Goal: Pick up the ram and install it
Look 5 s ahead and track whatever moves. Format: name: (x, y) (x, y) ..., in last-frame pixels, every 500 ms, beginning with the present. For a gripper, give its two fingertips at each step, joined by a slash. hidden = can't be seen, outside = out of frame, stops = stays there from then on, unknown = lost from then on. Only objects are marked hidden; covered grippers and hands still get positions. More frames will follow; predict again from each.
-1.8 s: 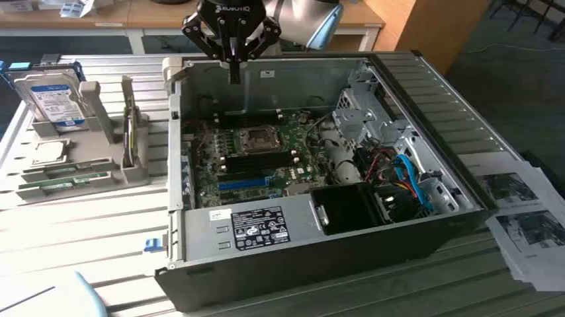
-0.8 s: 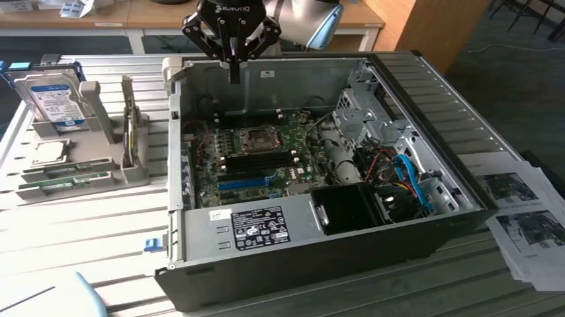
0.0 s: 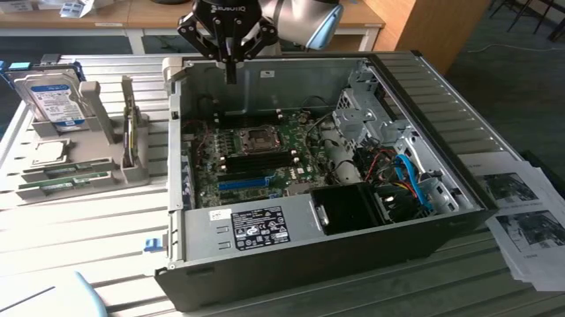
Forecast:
black Robotiq gripper: (229, 84)/(234, 84) (224, 84)/(229, 84) (218, 84)/(223, 84) (211, 85)/(216, 85) (201, 85)/(207, 85) (192, 86)/(197, 86) (182, 86)/(187, 86) (172, 87)/(177, 87) (162, 88)/(167, 88) (152, 89)/(157, 89) (140, 90)/(145, 90)

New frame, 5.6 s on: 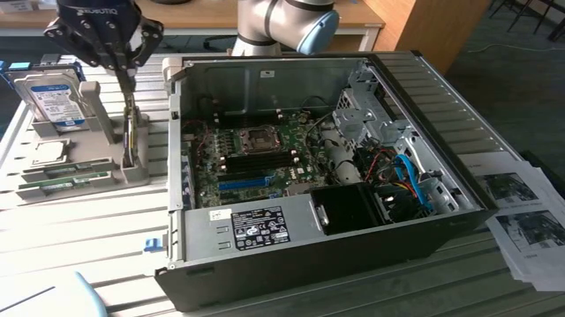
black Robotiq gripper: (126, 92)/(132, 92) (115, 92)/(120, 92) (103, 93)/(108, 93) (91, 94)/(96, 94) (81, 95)/(86, 95) (69, 96)/(75, 96) (57, 98)/(63, 98) (48, 98)/(53, 98) (37, 100)/(42, 100) (25, 101)/(30, 101) (13, 102)/(18, 102)

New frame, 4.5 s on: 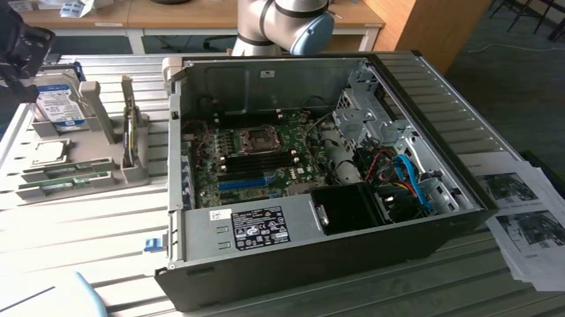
black Robotiq gripper: (25, 101)/(30, 101) (13, 102)/(18, 102) (6, 103)/(12, 103) (7, 103)/(12, 103) (7, 103)/(12, 103) (8, 101)/(13, 101) (11, 98)/(16, 98) (14, 94)/(19, 94) stops

